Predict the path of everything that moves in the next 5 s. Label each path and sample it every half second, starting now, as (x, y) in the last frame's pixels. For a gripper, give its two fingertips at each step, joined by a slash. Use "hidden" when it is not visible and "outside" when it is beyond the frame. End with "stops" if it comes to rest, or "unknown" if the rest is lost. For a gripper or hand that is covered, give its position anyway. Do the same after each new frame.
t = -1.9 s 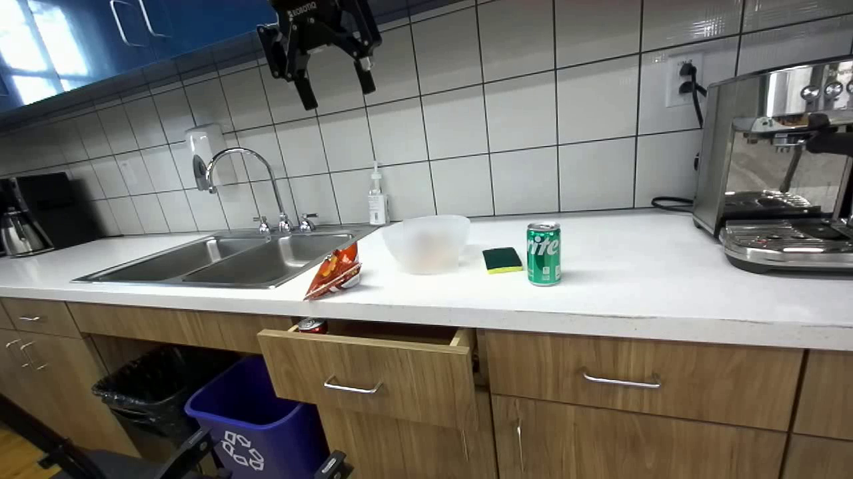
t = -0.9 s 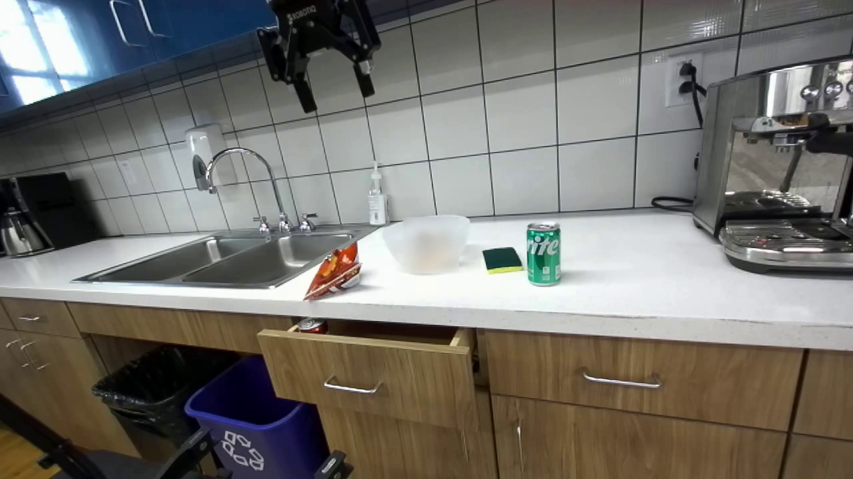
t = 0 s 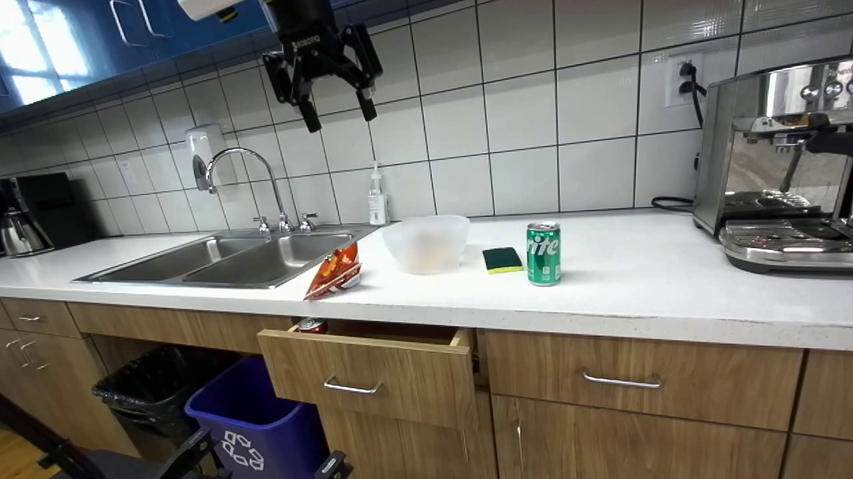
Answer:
gripper: (372, 118)/(319, 131) (373, 135)/(322, 145) (370, 154)/(320, 162) (364, 171)/(315, 178) (363, 182)/(315, 189) (369, 196)/(321, 204) (368, 220)/(320, 226) (368, 245)/(321, 251) (367, 272)/(323, 279) (366, 296)/(324, 302) (369, 304)/(328, 309)

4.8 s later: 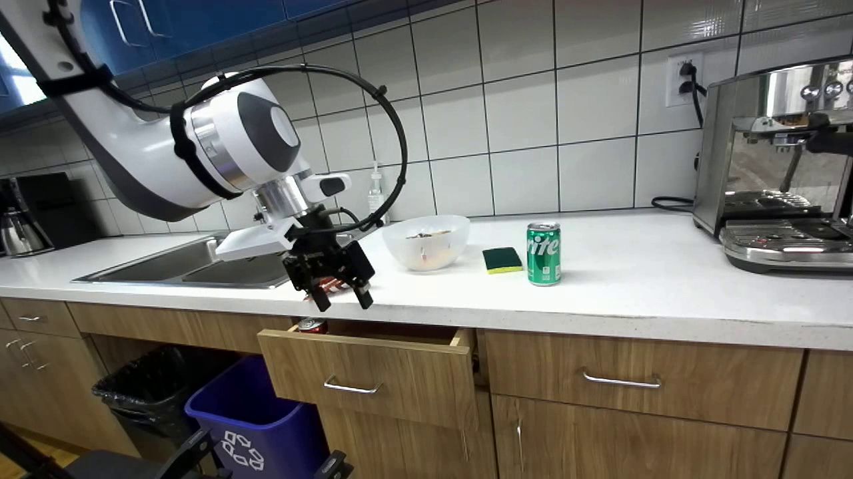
wooden drawer: (371, 370) (371, 370) (371, 370) (371, 370) (371, 370) (371, 370) (370, 370) (369, 371) (365, 375) (355, 384) (347, 393)
red soda can: (315, 339) (315, 339) (315, 339) (315, 339) (315, 339) (315, 339) (314, 340) (313, 341) (307, 346) (290, 358) (276, 371)
gripper: (367, 305)/(326, 309) (369, 304)/(329, 309) (366, 315)/(326, 317) (370, 316)/(330, 317) (370, 322)/(331, 324) (371, 331)/(334, 333) (376, 337)/(339, 338) (377, 340)/(340, 340) (371, 350)/(333, 348) (359, 365)/(319, 362) (346, 385)/(303, 381)

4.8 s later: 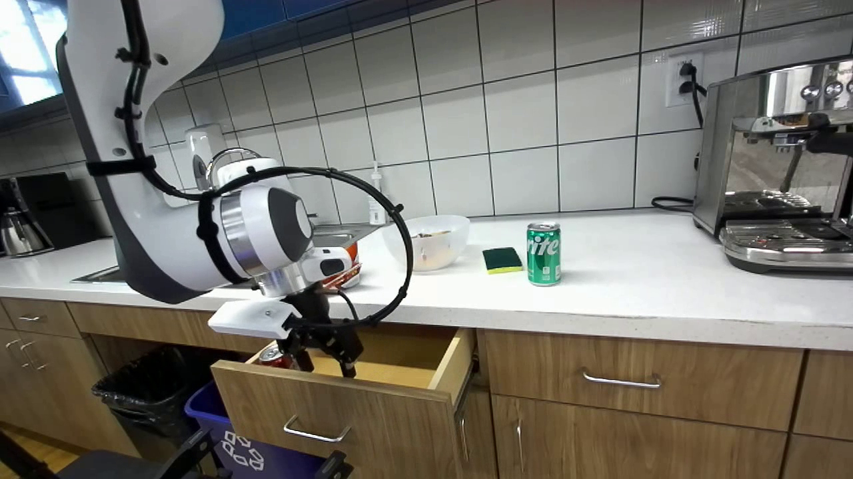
gripper: (350, 378)/(308, 374) (346, 388)/(303, 384) (346, 387)/(303, 384) (347, 373)/(304, 369) (346, 343)/(304, 341) (342, 312)/(301, 312) (352, 275)/(311, 279) (358, 247)/(318, 254) (351, 244)/(312, 251) (356, 241)/(317, 249) (364, 243)/(325, 252)

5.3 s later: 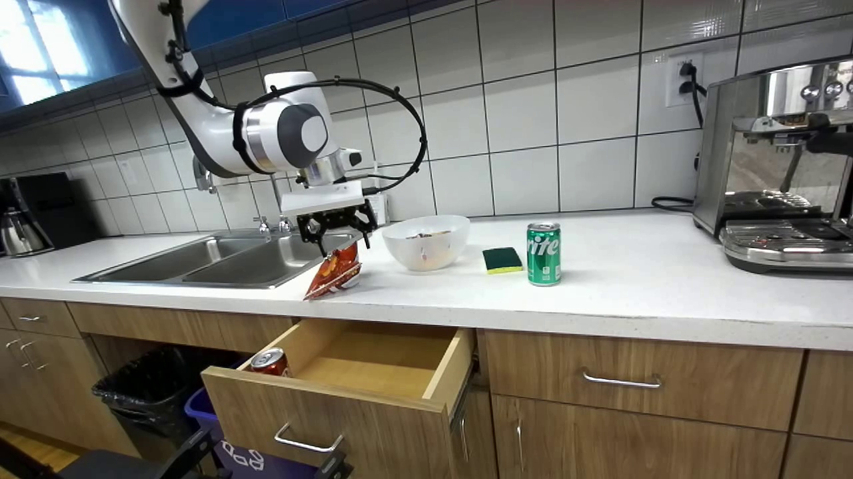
red chip bag: (336, 271) (336, 271) (342, 271) (347, 269) (351, 267) (353, 263) (353, 256) (340, 259) (325, 275) (316, 299) (313, 320)
gripper: (367, 246)/(327, 255) (368, 248)/(328, 257) (362, 254)/(336, 260) (351, 257)/(350, 257) (351, 257)/(351, 257) (352, 249)/(351, 249) (351, 242)/(351, 242) (339, 244)/(339, 244) (320, 258)/(320, 258) (313, 283)/(313, 283) (312, 302)/(311, 302)

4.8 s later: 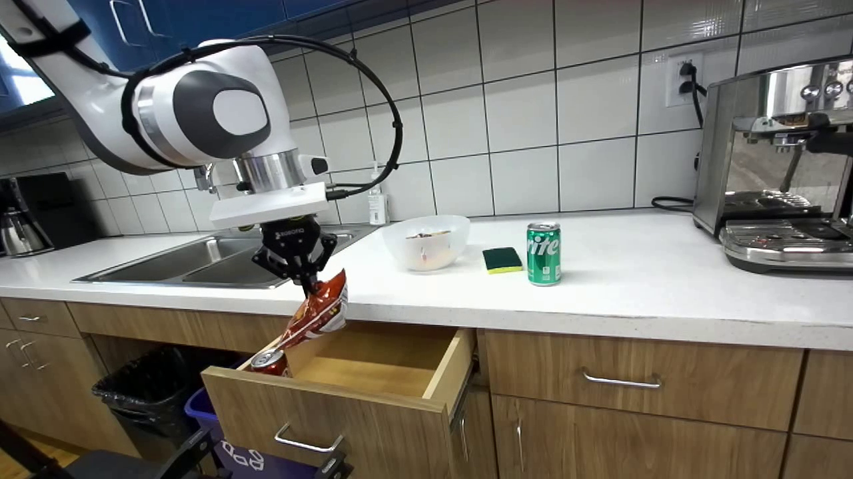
red chip bag: (313, 313) (313, 331) (318, 336) (323, 340) (332, 351) (344, 363) (352, 369) stops
gripper: (312, 295)/(311, 295) (311, 313)/(311, 313) (312, 324)/(311, 324) (316, 325)/(315, 325) (320, 330)/(320, 330) (333, 328)/(313, 333) (354, 304)/(309, 317) (360, 282)/(315, 296) (364, 266)/(321, 280) (374, 246)/(332, 260) (383, 233)/(342, 247)

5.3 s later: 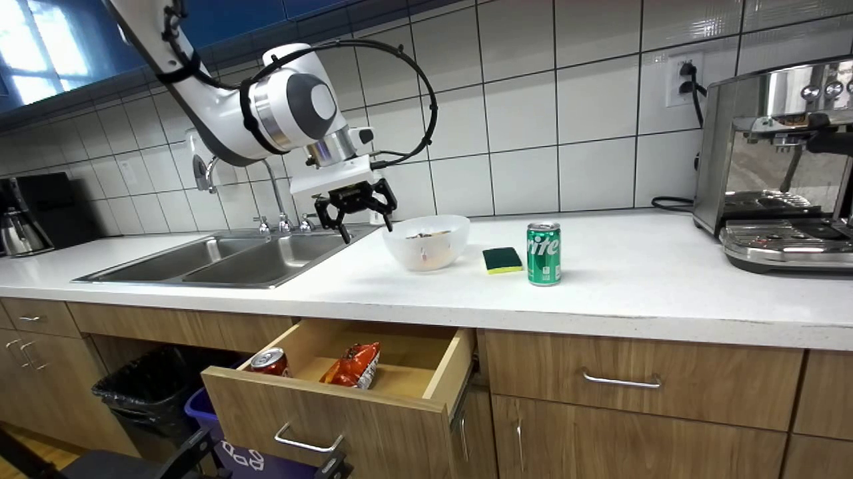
gripper: (389, 230)/(350, 242) (405, 226)/(367, 236) (419, 221)/(382, 229) (431, 218)/(394, 226) (436, 227)/(400, 234) (439, 231)/(404, 238) (442, 232)/(407, 238) (437, 240)/(416, 243) (428, 242)/(428, 242) (428, 242)/(428, 242) (428, 235)/(427, 235)

